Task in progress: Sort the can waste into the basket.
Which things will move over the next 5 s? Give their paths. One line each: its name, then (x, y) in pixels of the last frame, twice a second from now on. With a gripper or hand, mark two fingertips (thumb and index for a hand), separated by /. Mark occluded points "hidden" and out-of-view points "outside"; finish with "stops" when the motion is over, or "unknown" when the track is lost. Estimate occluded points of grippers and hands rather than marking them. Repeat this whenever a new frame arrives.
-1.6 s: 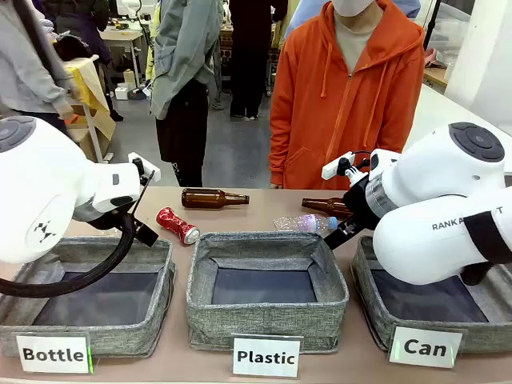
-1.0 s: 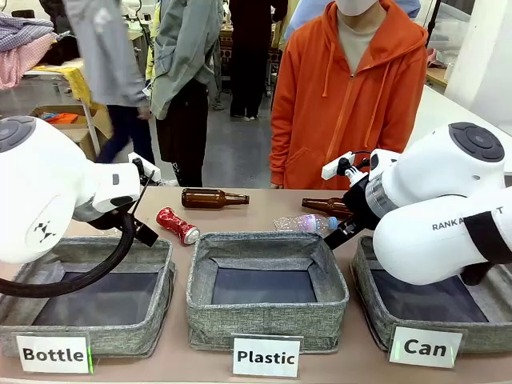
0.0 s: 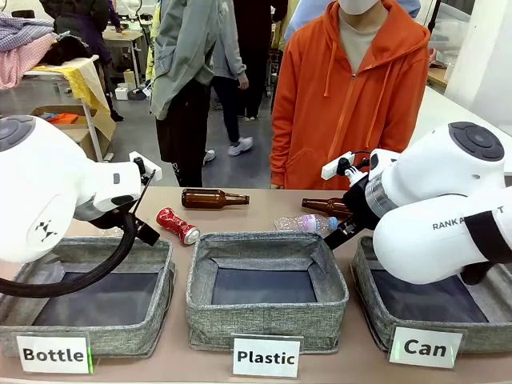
small plastic bottle with pink label: (306, 224) (306, 224) (306, 224) (306, 224) (306, 224) (306, 224) (306, 224) (306, 224) (306, 220) (305, 216) (290, 255)
hand on the left: (281, 193)/(276, 201) (280, 193)/(276, 201) (280, 193)/(275, 201) (280, 192)/(276, 201) (283, 191)/(278, 200) (287, 189)/(282, 198) (292, 191)/(287, 200) (297, 194)/(292, 203) (297, 214)/(305, 224) (293, 207)/(298, 216) (289, 224)/(272, 238)
robot's left gripper: (154, 244)/(126, 225) (184, 213)/(156, 201) (44, 172)/(35, 180) outside outside outside (41, 153)/(30, 160) (126, 193)/(101, 186) (133, 192)/(108, 183) (171, 200)/(156, 181) (118, 192)/(123, 170)
robot's right gripper: (352, 224)/(326, 243) (366, 200)/(333, 207) (462, 158)/(445, 129) outside outside stops

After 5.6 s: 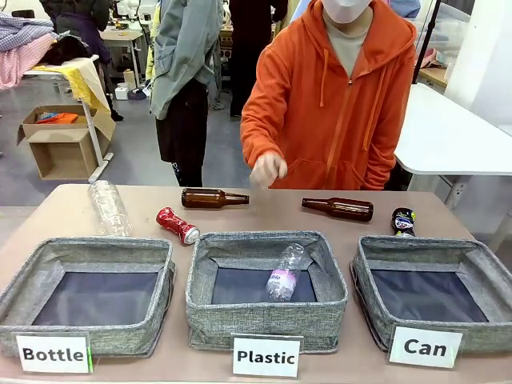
small plastic bottle with pink label: (285, 276) (292, 279) (297, 280) stops
crushed red can: (178, 226) (178, 226) (178, 226) (178, 226) (178, 226) (178, 226) (178, 225) (178, 225) (179, 225) (179, 223) (165, 204)
brown glass bottle: (339, 209) (339, 209) (339, 209) (339, 209) (339, 209) (339, 209) (340, 205) (341, 195) (343, 186) (341, 171) (329, 158)
hand on the left: (282, 174)/(270, 181) (277, 173)/(274, 181) (261, 186)/(259, 194) (257, 186)/(255, 194) (260, 188)/(258, 196) (266, 190)/(263, 198) (272, 189)/(270, 196) (280, 182)/(278, 188) (287, 175)/(286, 181) (306, 160)/(303, 172) (310, 144)/(309, 163)
hand on the right: outside outside outside outside outside outside (334, 183)/(341, 193) (338, 176)/(343, 188) (342, 168)/(345, 184) (347, 160)/(345, 177) (349, 154)/(342, 170)
robot's left gripper: outside outside (20, 230)/(62, 195) (136, 224)/(165, 202) (174, 218)/(186, 193) (176, 220)/(189, 195) (166, 230)/(188, 208) (165, 236)/(187, 216) (168, 235)/(184, 221) (174, 232)/(180, 227) (169, 216)/(174, 210)

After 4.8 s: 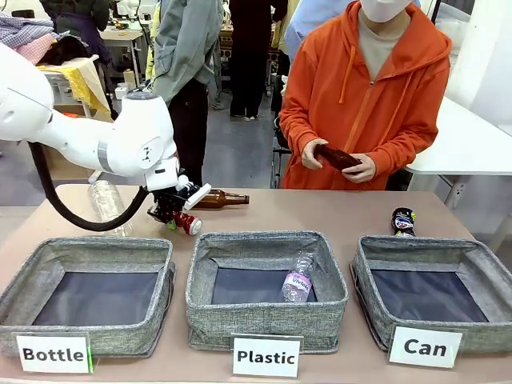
crushed red can: (178, 219) (145, 181) (58, 208) hidden hidden hidden (194, 181) (344, 209) (412, 243) (420, 259) (433, 294)
brown glass bottle: (338, 158) (315, 157) (190, 208) (129, 264) (107, 288) (121, 292) stops
hand on the left: (326, 143)/(321, 166) (286, 146)/(292, 157) (210, 186)/(191, 188) (162, 223)/(140, 233) (167, 219)/(155, 222) (270, 167)/(265, 172) (271, 187)/(268, 193) outside (260, 188)/(257, 194) (262, 188)/(259, 194) outside
hand on the right: (350, 155)/(342, 170) (348, 153)/(341, 169) (302, 138)/(289, 150) (296, 139)/(284, 153) (303, 139)/(292, 152) (321, 138)/(313, 144) (312, 135)/(307, 138) (298, 134)/(294, 138) outside outside outside
robot's left gripper: (173, 228)/(179, 223) (147, 195)/(151, 188) (67, 224)/(73, 214) outside outside outside (184, 201)/(194, 192) (347, 227)/(354, 219) (415, 257)/(419, 249) (403, 265)/(419, 240) (404, 267)/(419, 244)

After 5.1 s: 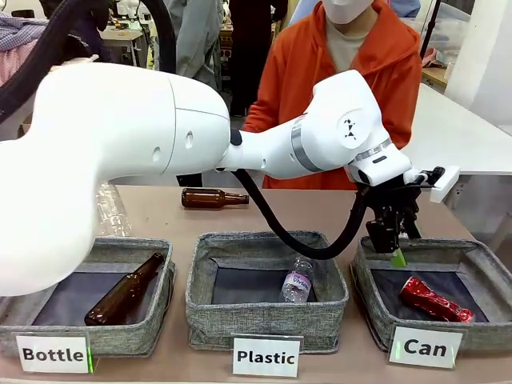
large clear plastic bottle: (110, 213) (110, 213) (111, 212) (144, 183) (211, 222) (268, 270) (258, 278) (254, 281) stops
hand on the left: outside (130, 192)/(90, 182) (126, 198)/(92, 190) (159, 174)/(132, 172) (217, 205)/(190, 211) (268, 231)/(243, 243) (278, 175)/(266, 182) (274, 163)/(268, 168) (260, 181)/(255, 186) (254, 188)/(250, 193) (257, 187)/(252, 191)
hand on the right: outside (280, 145)/(276, 149) outside (288, 145)/(284, 149) (296, 145)/(292, 149) (305, 145)/(301, 149) (313, 144)/(309, 149) (308, 142)/(305, 147) (294, 139)/(291, 144) (286, 137)/(284, 141) (293, 138)/(291, 142)
robot's left gripper: (403, 266)/(420, 241) (378, 243)/(396, 221) (315, 200)/(328, 190) (152, 155)/(178, 149) outside/(12, 162) outside stops
robot's right gripper: outside outside outside (502, 223)/(491, 188) (423, 187)/(424, 146) (421, 181)/(424, 139) (421, 182)/(424, 139) (421, 182)/(424, 139) (409, 187)/(381, 162) (436, 189)/(399, 178) (436, 189)/(399, 178)

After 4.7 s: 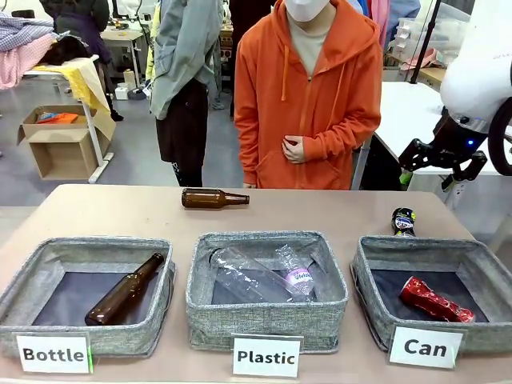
brown glass bottle: (214, 198) (214, 198) (214, 198) (211, 198) (194, 204) (118, 241) (86, 262) (83, 274) (81, 286) (97, 286) (101, 286)
hand on the left: (254, 188)/(250, 193) (259, 186)/(253, 190) (222, 186)/(206, 185) (212, 187)/(201, 192) (192, 197)/(181, 205) (130, 236)/(102, 236) (123, 230)/(93, 230) (153, 196)/(131, 199) (183, 161)/(170, 168) (256, 186)/(250, 193) (257, 192)/(252, 198)
hand on the right: (285, 137)/(282, 141) (299, 139)/(296, 143) (317, 142)/(313, 146) (310, 143)/(306, 147) (300, 145)/(296, 149) (277, 148)/(274, 152) (273, 149)/(271, 153) (281, 148)/(279, 152) (290, 148)/(287, 152) (304, 143)/(302, 147) (290, 139)/(289, 143)
robot's right gripper: (436, 189)/(399, 178) (436, 189)/(399, 178) (442, 191)/(403, 182) (451, 208)/(413, 201) (448, 219)/(411, 212) (437, 232)/(402, 223) (424, 239)/(391, 231) (412, 246)/(379, 238) (411, 247)/(378, 238) (411, 247)/(378, 238) (404, 246)/(381, 239)

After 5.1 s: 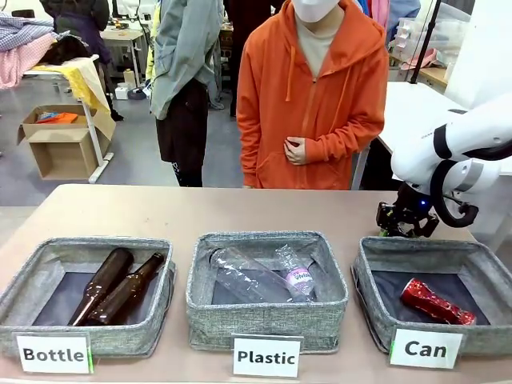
crushed red can: (437, 304) (437, 304) (437, 304) (437, 304) (437, 304) (437, 304) (437, 304) (416, 305) (411, 305) stops
crushed black can: (404, 226) (415, 216) (427, 205) (439, 199) (453, 214) (467, 229) (465, 240) (465, 285) (448, 295) (455, 296) (450, 296)
hand on the right: (286, 138)/(285, 142) (291, 139)/(289, 143) (296, 140)/(293, 144) (300, 141)/(297, 145) (302, 147)/(299, 152) (304, 153)/(300, 159) outside outside outside outside outside
robot's right gripper: (399, 244)/(384, 240) (392, 243)/(388, 242) (394, 225)/(394, 225) (431, 232)/(431, 232) (483, 264)/(483, 264) (469, 252)/(482, 261) (462, 249)/(485, 266) (448, 243)/(468, 265) (435, 225)/(429, 225) (441, 192)/(444, 155) (431, 165)/(445, 119)

